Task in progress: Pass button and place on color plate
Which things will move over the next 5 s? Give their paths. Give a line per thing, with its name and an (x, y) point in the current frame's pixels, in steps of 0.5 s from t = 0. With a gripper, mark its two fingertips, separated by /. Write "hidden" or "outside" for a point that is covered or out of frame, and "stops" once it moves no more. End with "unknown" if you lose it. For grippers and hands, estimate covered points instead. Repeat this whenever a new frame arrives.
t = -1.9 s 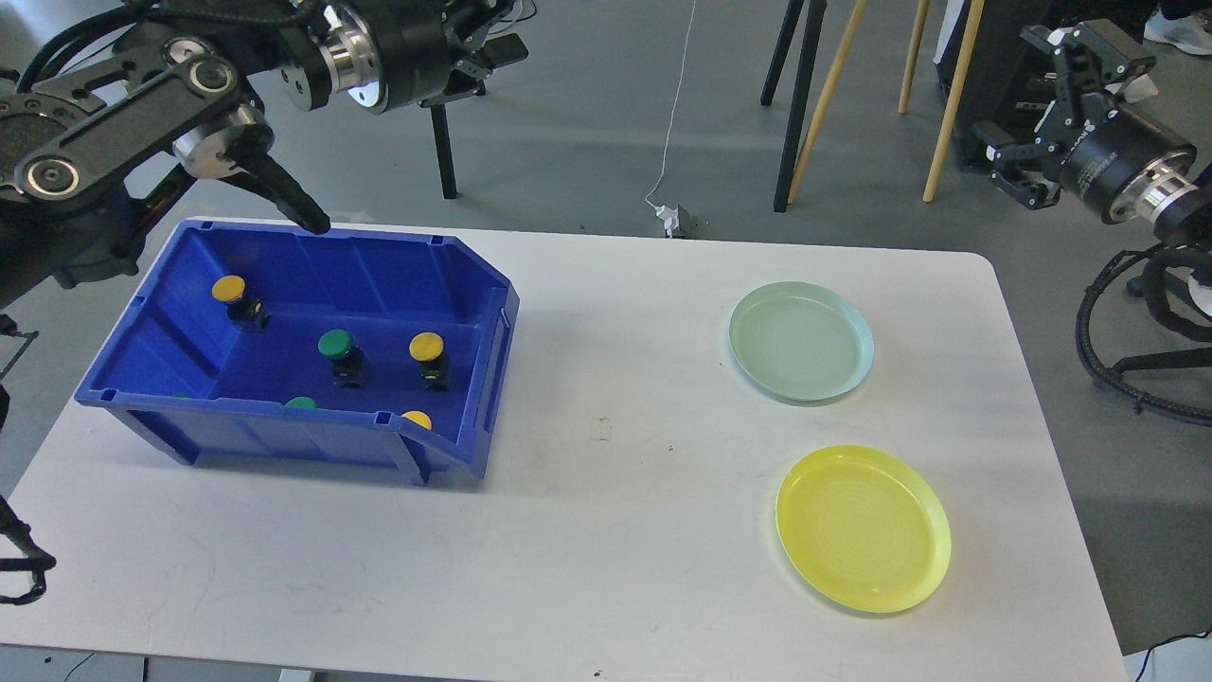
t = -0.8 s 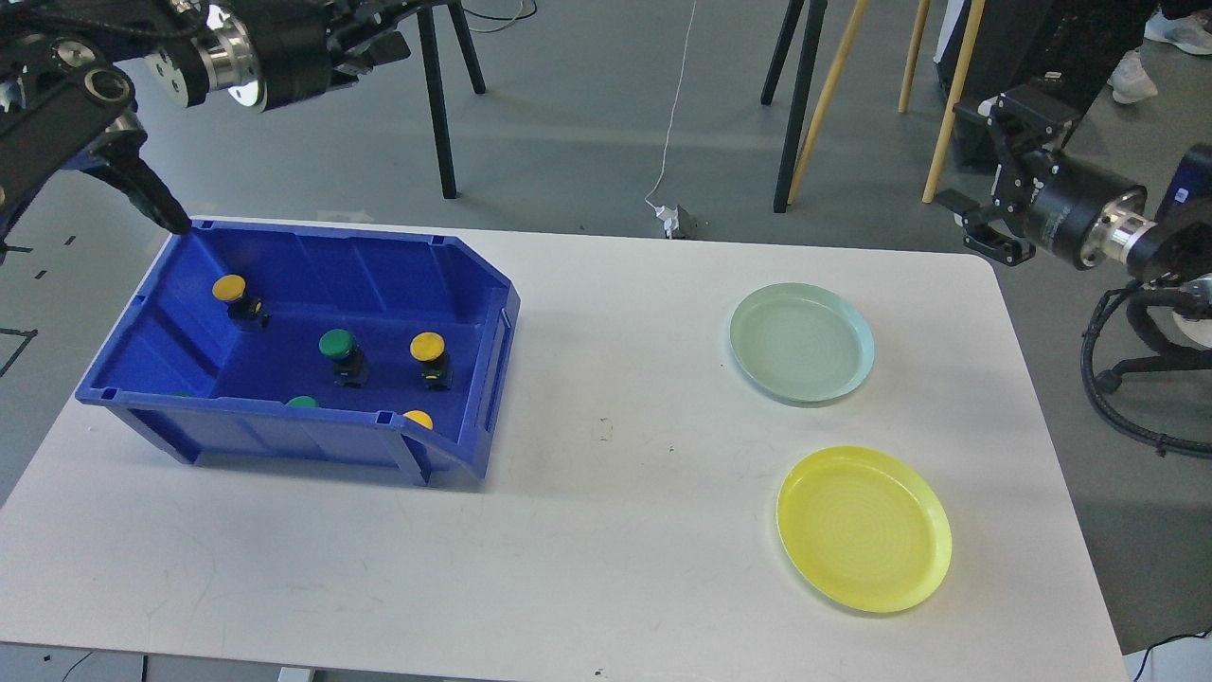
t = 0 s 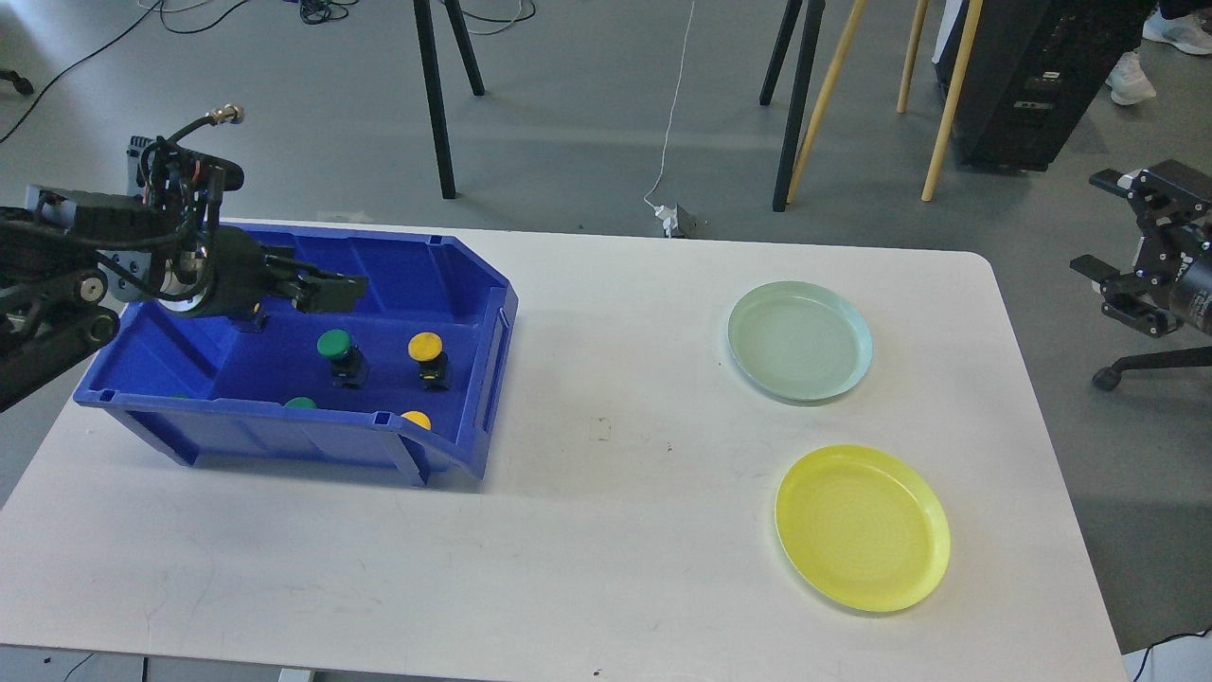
green push button: (341, 358) (341, 358) (341, 358) (341, 358) (327, 354) (301, 246) (513, 45) hidden hidden hidden hidden
robot's left gripper: (352, 283)/(282, 258) (351, 335)/(283, 317) (366, 346)/(304, 331) (357, 351)/(314, 341) (340, 342)/(322, 338) (274, 276)/(253, 272) outside outside outside outside outside
robot's right gripper: (1101, 178)/(1080, 256) (1103, 179)/(1084, 257) (1097, 188)/(1081, 265) (1095, 189)/(1080, 266) (1093, 190)/(1078, 267) (1083, 187)/(1066, 263) (1032, 38)/(991, 126) outside/(815, 34) outside/(765, 19) outside outside

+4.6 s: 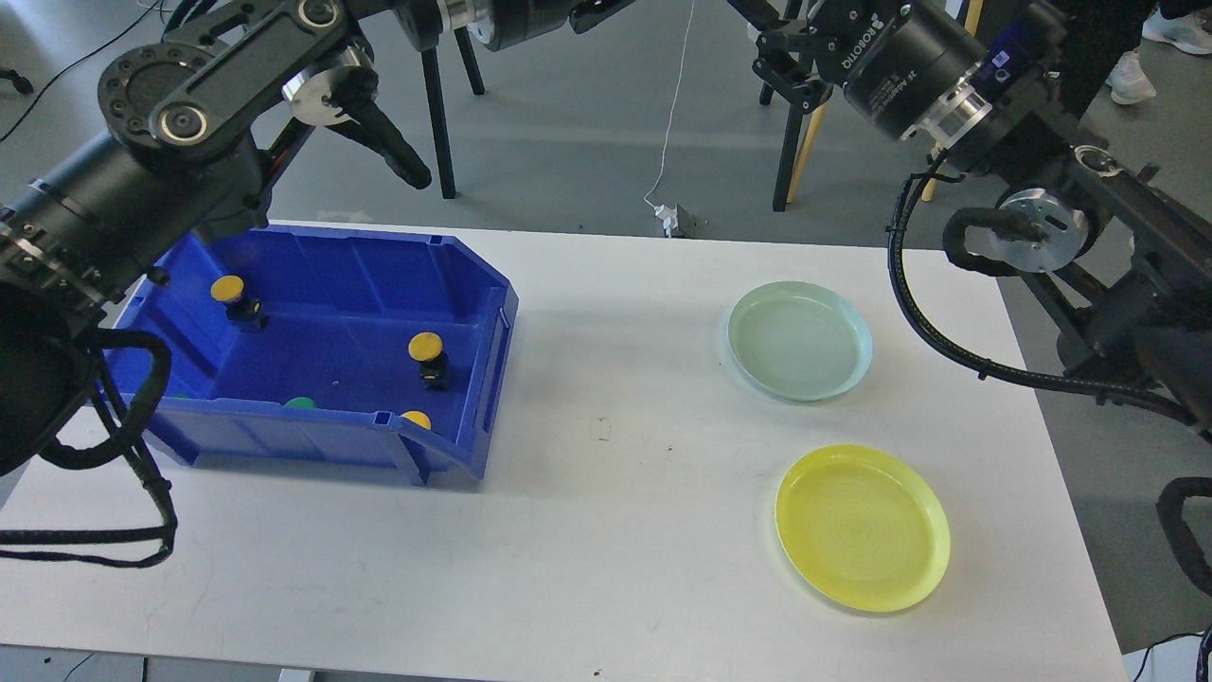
robot's left gripper: outside outside outside outside/(544, 23) outside outside (438, 3)/(403, 65) (381, 253)/(312, 234) (437, 360)/(377, 329) (447, 374)/(390, 349) (442, 356)/(412, 344)
robot's right gripper: outside outside outside outside/(802, 10) (828, 298)/(832, 314) (830, 298)/(841, 348) (887, 258)/(892, 318) (1113, 158)/(1099, 230) outside/(1210, 232) outside/(1202, 238) (1210, 163)/(1197, 238)

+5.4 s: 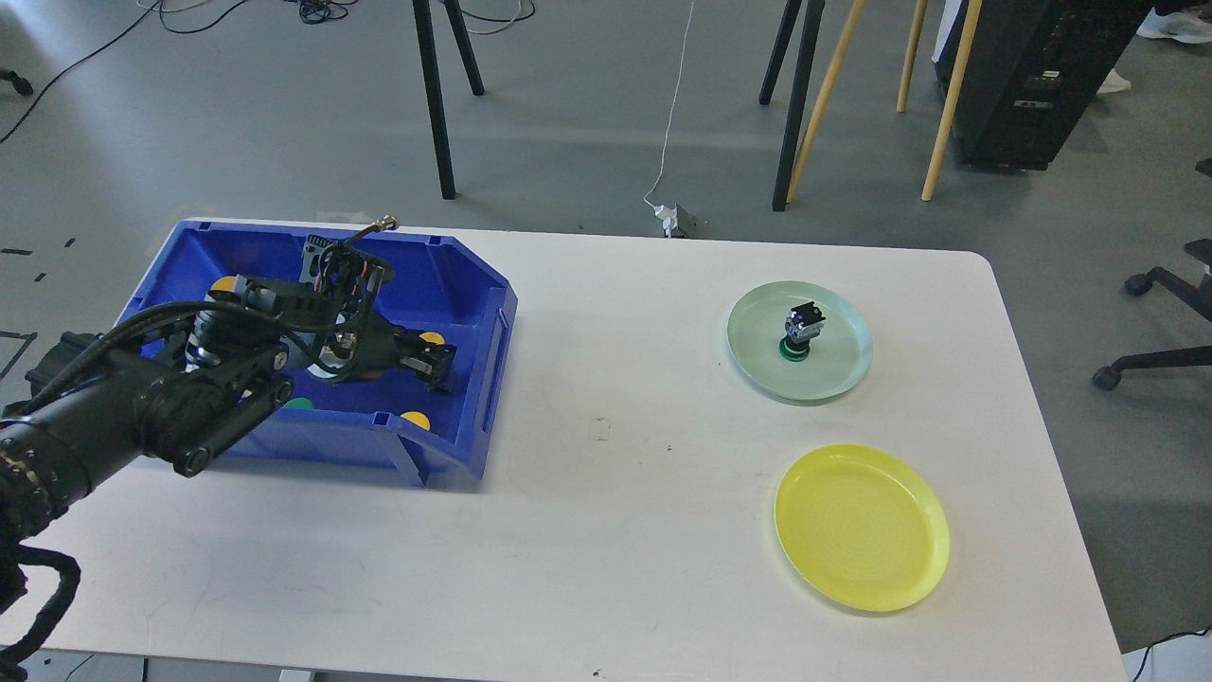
yellow push button: (436, 362) (371, 262) (516, 8) hidden hidden hidden hidden hidden hidden (812, 167) (889, 411)
robot's left gripper: (438, 351)/(420, 343) (366, 243)/(346, 239) outside outside outside outside outside outside outside/(486, 4) outside outside
robot's right gripper: (1210, 165)/(1197, 240) (1149, 133)/(1133, 207) outside/(925, 61) outside outside outside outside outside outside (823, 136)/(820, 150) (926, 453)/(931, 474)

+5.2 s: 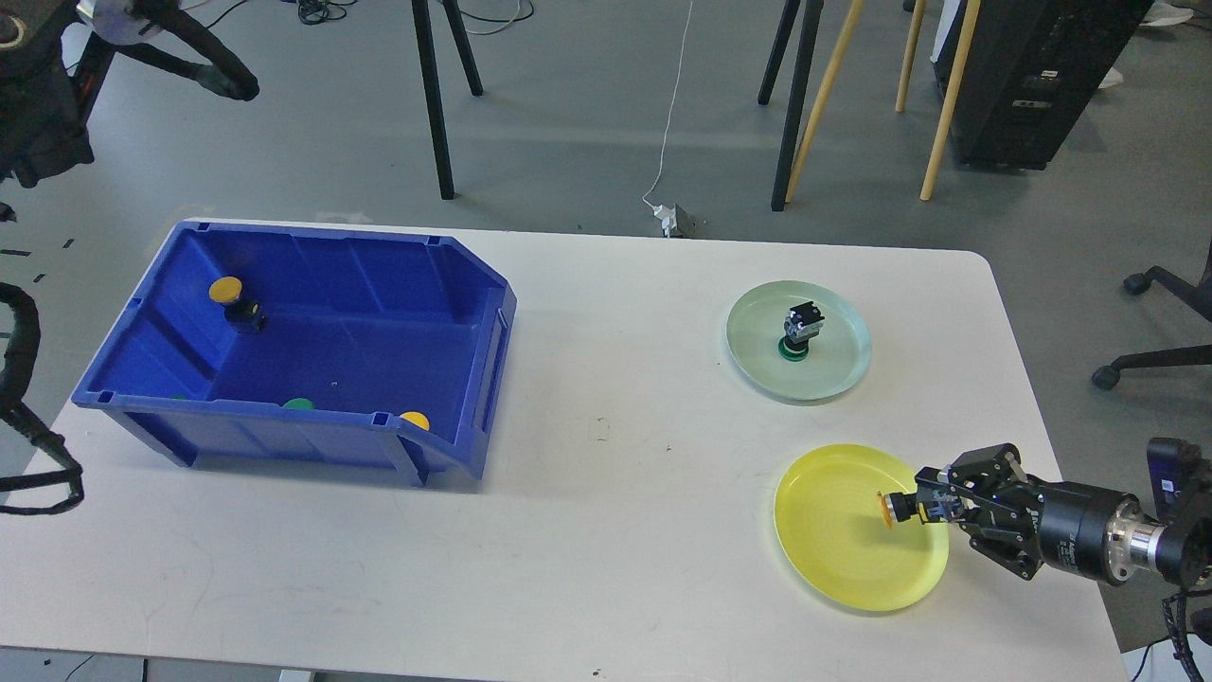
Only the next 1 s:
yellow push button: (918, 506) (877, 508) (858, 508)
robot's right gripper: (923, 463)/(938, 516) (932, 402)/(946, 470) (1032, 118)/(1001, 201)

